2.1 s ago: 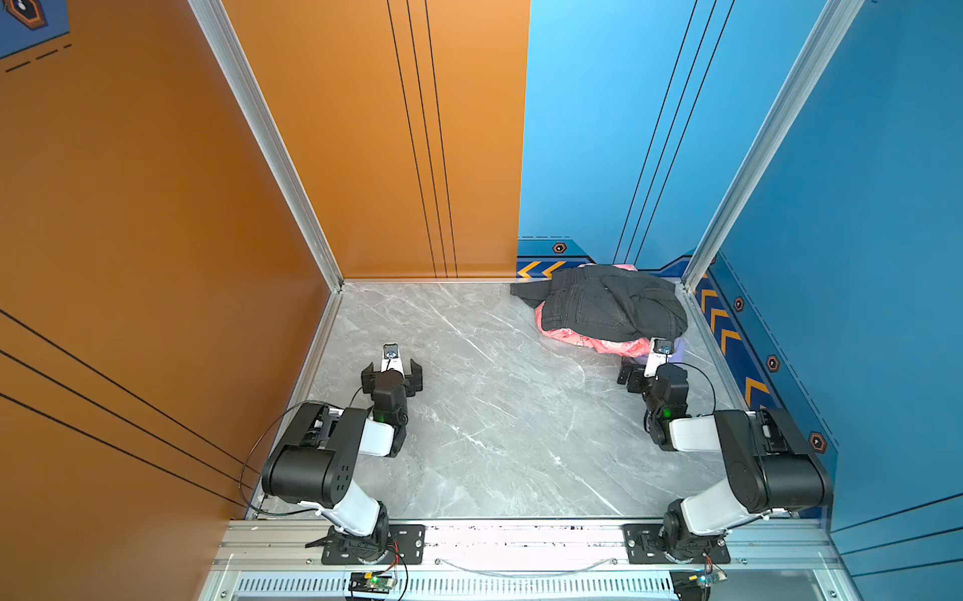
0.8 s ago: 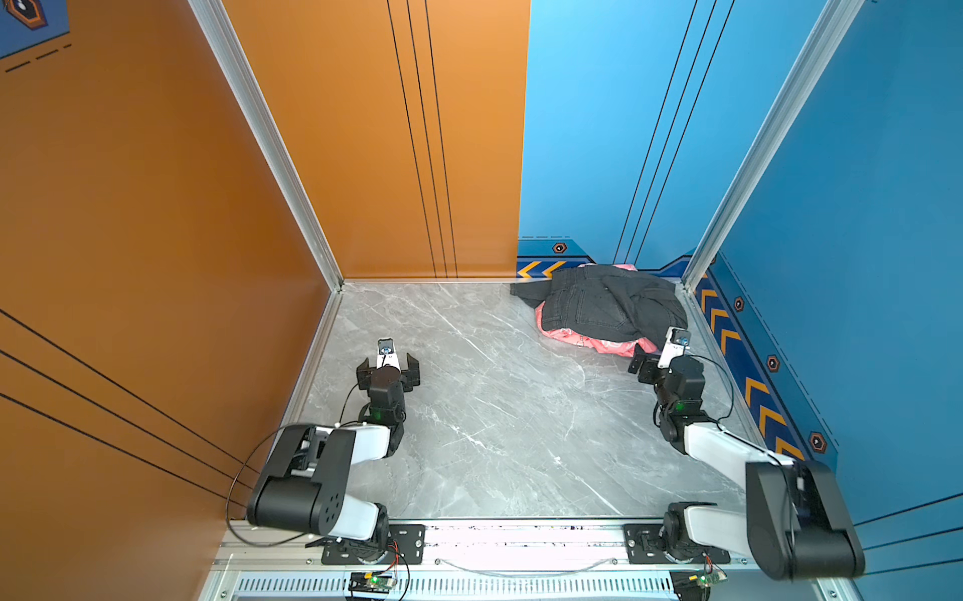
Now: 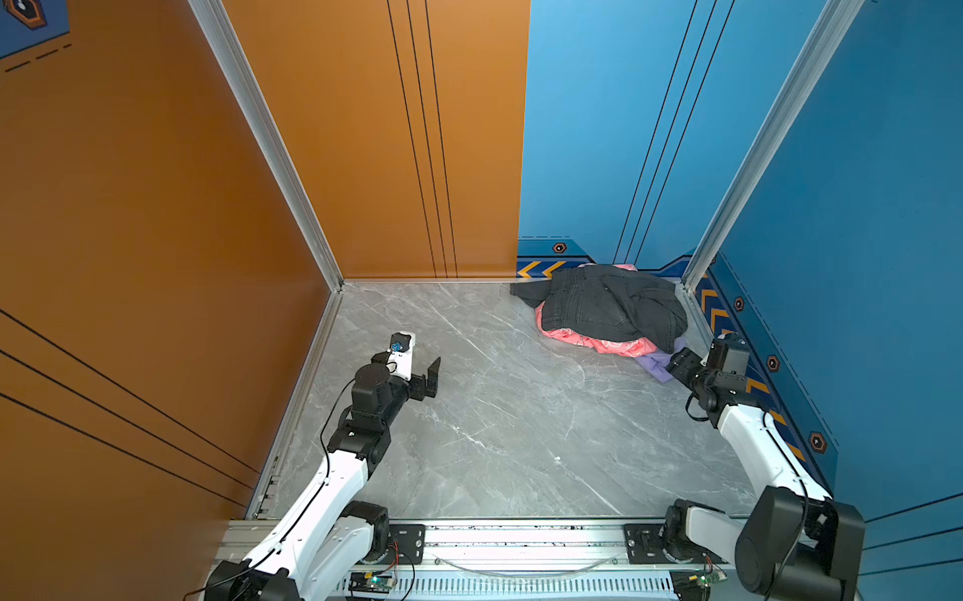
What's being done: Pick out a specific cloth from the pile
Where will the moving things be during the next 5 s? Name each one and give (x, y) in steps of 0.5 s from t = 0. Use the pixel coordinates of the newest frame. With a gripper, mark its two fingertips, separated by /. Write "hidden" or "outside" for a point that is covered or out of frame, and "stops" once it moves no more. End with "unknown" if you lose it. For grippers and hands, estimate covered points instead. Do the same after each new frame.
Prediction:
purple cloth: (656, 353) (656, 353) (656, 353) (656, 353) (656, 348) (656, 335) (663, 319) (673, 325) (626, 332) (579, 359) (579, 359)
robot's left gripper: (401, 350)/(439, 360) (408, 350)/(445, 362) (410, 350)/(447, 363) (411, 350)/(448, 364) (413, 351)/(449, 365) (415, 350)/(451, 365) (415, 350)/(452, 365) (416, 350)/(453, 366) (416, 350)/(453, 366) (418, 350)/(455, 367) (425, 352)/(461, 371)
robot's right gripper: (674, 357)/(697, 375) (665, 372)/(677, 386) (661, 373)/(670, 384) (662, 372)/(666, 378) (669, 356)/(669, 357) (680, 312)/(681, 312) (698, 273)/(698, 273) (718, 233)/(719, 234) (593, 252)/(597, 252) (571, 318)/(602, 307) (620, 339)/(649, 344)

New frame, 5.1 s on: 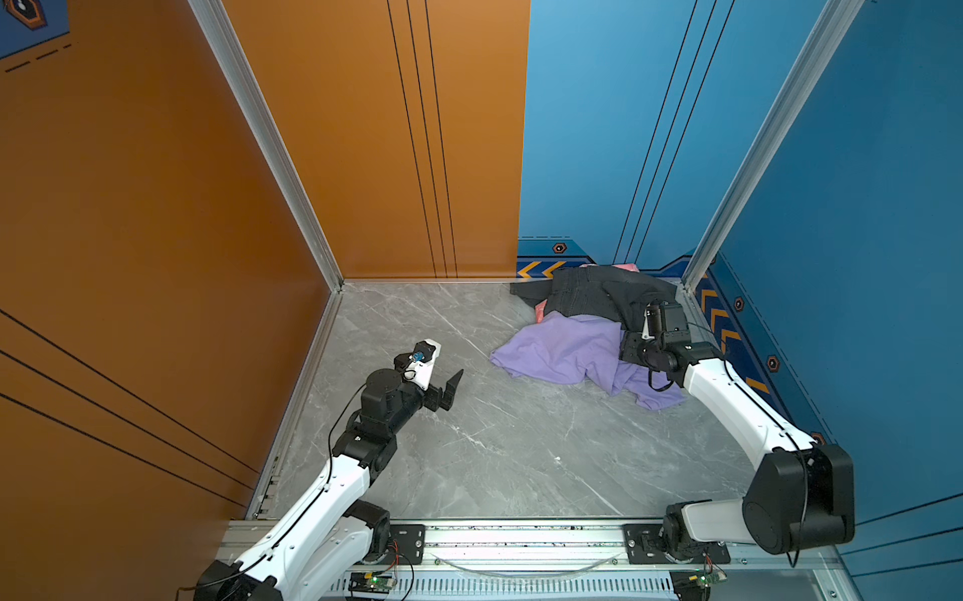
purple cloth: (579, 359) (580, 358) (584, 355) (578, 354) (548, 365) (537, 379) (506, 360) (449, 317) (413, 303) (427, 336) (429, 344)
robot's left gripper: (426, 352)/(462, 371) (428, 353)/(463, 373) (432, 354)/(466, 376) (448, 335)/(481, 361) (455, 322)/(488, 348) (474, 317)/(497, 334) (473, 309)/(474, 310) (417, 212)/(418, 213) (407, 214)/(409, 214) (419, 330)/(420, 330) (413, 377)/(415, 376)
robot's right gripper: (621, 345)/(646, 351) (613, 357)/(617, 359) (618, 326)/(618, 327) (577, 272)/(577, 273) (497, 300)/(498, 300) (490, 324)/(490, 324) (507, 332)/(521, 325) (523, 326)/(553, 316) (536, 326)/(572, 316) (537, 328)/(573, 318) (540, 335)/(576, 326)

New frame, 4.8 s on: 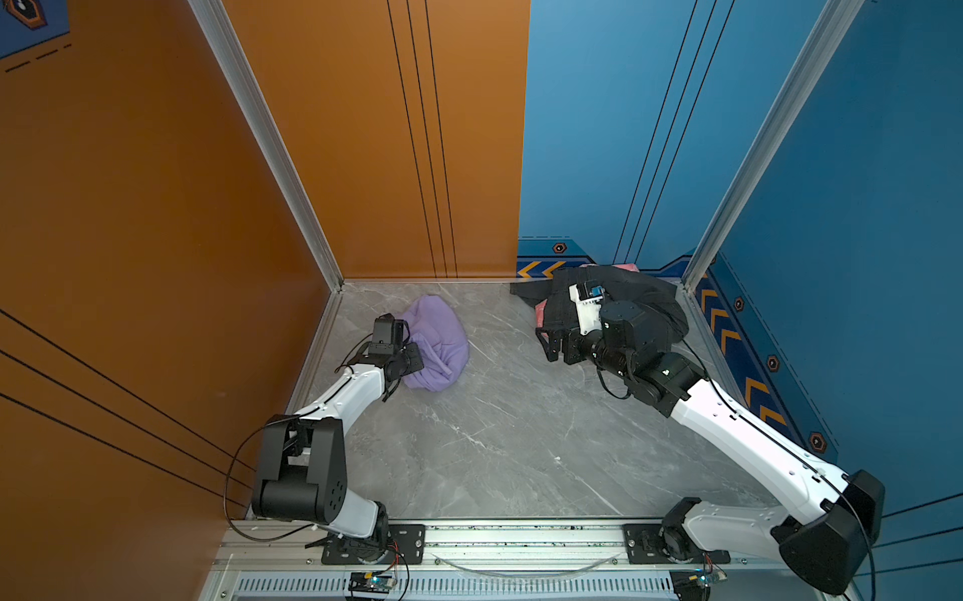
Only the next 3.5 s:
robot's left gripper: (410, 359)/(411, 358) (406, 381)/(420, 375) (368, 352)/(405, 338) (354, 359)/(393, 349) (351, 371)/(388, 359) (365, 364)/(402, 358) stops
robot's right gripper: (538, 331)/(574, 322) (546, 335)/(582, 327) (573, 331)/(611, 328) (628, 345)/(668, 352) (647, 366)/(685, 380) (632, 360)/(668, 368) (626, 358)/(662, 363) (626, 357)/(663, 362)

